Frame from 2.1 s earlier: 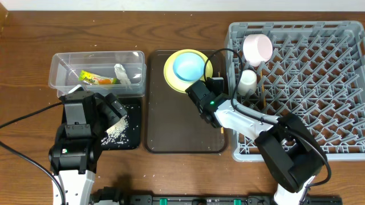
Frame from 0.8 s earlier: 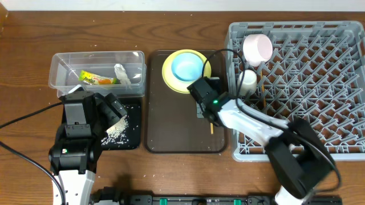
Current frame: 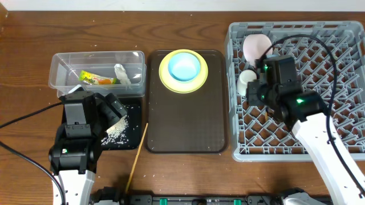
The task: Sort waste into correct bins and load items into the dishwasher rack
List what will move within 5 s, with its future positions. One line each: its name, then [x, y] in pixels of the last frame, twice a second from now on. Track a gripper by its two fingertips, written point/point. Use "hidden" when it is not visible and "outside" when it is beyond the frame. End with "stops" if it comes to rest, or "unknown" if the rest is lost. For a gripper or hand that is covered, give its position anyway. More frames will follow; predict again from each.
robot's left gripper: [93, 115]/[117, 98] [93, 115]/[117, 98] [93, 115]/[117, 98] [93, 115]/[117, 98] [82, 105]/[105, 86] [65, 117]/[84, 93] stops
robot's right gripper: [249, 87]/[252, 87] [187, 101]/[190, 99] [147, 134]/[151, 132] [135, 143]/[145, 141] [132, 154]/[138, 154] [132, 155]/[140, 155] [133, 153]/[140, 155] [133, 153]/[140, 155] [134, 153]/[137, 154] [136, 154]/[136, 154] [137, 154]/[137, 154]

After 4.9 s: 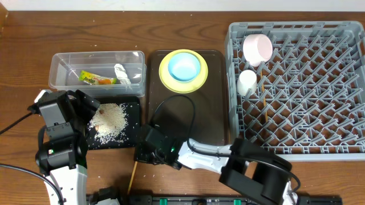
wooden chopstick: [137, 159] [148, 146] [212, 97] [274, 86] [279, 89] [275, 91] [270, 94] stops
robot's right gripper: [137, 155]/[137, 155] [148, 141]/[148, 141] [215, 94]/[215, 94] [276, 84]/[276, 84] [277, 86]/[277, 86] [275, 81]/[283, 81] [280, 75]/[288, 74] [278, 68]/[282, 67] [267, 70]/[274, 68] [262, 70]/[265, 70] [264, 70]/[264, 70]

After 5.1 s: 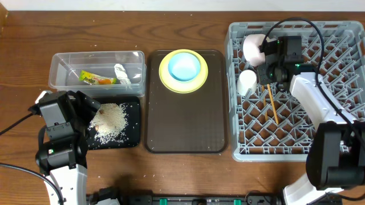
wooden chopstick: [270, 94] [279, 83] [284, 101] [278, 106] [274, 109] stops
robot's right gripper: [264, 69]/[264, 69] [279, 56]/[279, 56] [286, 68]/[286, 68] [277, 75]/[278, 75] [273, 76]/[281, 76] [247, 68]/[253, 67] [188, 75]/[192, 72] [182, 81]/[183, 80] [182, 89]/[182, 89] [183, 89]/[183, 89] [186, 91]/[186, 91]

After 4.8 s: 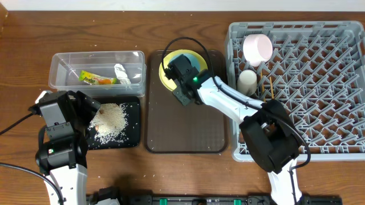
light blue bowl: [184, 67] [185, 75] [187, 85] [189, 87] [189, 87] [189, 87] [189, 88] [192, 89] hidden [254, 83] [246, 92]
yellow plate: [183, 72] [184, 79] [187, 92] [188, 95] [188, 95] [188, 95] [188, 95] [189, 98] stops
robot's right gripper: [185, 91]/[185, 91] [188, 97]/[188, 97] [188, 115]/[190, 114] [178, 97]/[183, 93] [175, 98]/[181, 93] [179, 102]/[181, 99] [181, 104]/[184, 101] [185, 103]/[185, 103] [208, 86]/[208, 86] [257, 78]/[257, 78] [249, 99]/[249, 99]

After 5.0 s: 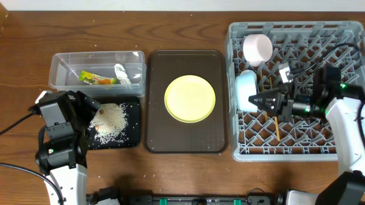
light blue bowl: [246, 92] [242, 102] [243, 105] [255, 103] [268, 102] [281, 98] [285, 96] stops
yellow plate: [189, 99] [189, 99] [189, 99] [189, 99] [189, 99] [189, 99] [189, 99] [189, 99] [188, 101] [184, 109] [179, 117]
robot's right gripper: [249, 99]/[249, 99] [246, 108]/[246, 108] [246, 112]/[246, 112] [259, 107]/[259, 107] [273, 106]/[273, 105] [288, 106]/[289, 106] [291, 108]/[291, 108] [283, 78]/[284, 78] [207, 91]/[211, 89] [180, 115]/[183, 112] [163, 139]/[166, 136]

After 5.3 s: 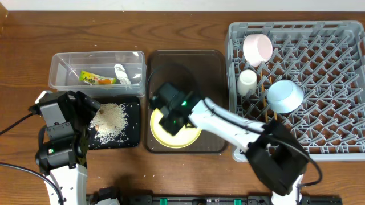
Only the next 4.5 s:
yellow plate: [176, 122] [176, 122] [176, 122] [178, 118] [228, 80] [302, 33] [314, 38] [312, 41] [308, 45] [299, 50]
robot's right gripper: [168, 124]/[171, 121] [193, 109]/[200, 104] [196, 116]/[202, 111] [195, 111]/[195, 111] [238, 50]/[238, 50] [326, 44]/[326, 44] [317, 50]/[317, 50] [314, 43]/[314, 43] [321, 37]/[321, 37] [309, 45]/[309, 45]

